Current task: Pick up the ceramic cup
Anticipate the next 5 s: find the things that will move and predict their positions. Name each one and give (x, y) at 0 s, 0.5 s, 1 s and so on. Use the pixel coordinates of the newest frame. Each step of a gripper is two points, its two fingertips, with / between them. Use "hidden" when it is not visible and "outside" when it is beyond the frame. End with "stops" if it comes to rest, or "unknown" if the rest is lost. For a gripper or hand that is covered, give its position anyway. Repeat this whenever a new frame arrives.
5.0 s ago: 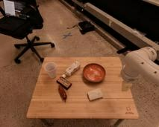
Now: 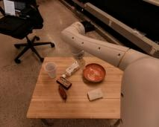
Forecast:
robot's right gripper: (81, 69)/(73, 59) (77, 69)/(69, 60) (74, 69)/(66, 60) (70, 69)/(62, 60) (66, 69)/(58, 61) (63, 69)/(54, 60) (60, 70)/(52, 61) (60, 69)/(51, 61) (59, 69)/(51, 62) (58, 70)/(51, 62) (58, 70)/(51, 63)

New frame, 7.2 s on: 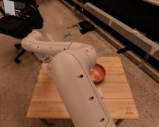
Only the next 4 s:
robot's right gripper: (57, 72)/(49, 64) (55, 76)/(45, 68) (55, 78)/(46, 70) (57, 77)/(48, 68) (58, 77)/(49, 69) (56, 77)/(49, 71) (53, 75)/(52, 74) (53, 74)/(52, 74) (51, 71)/(50, 70)

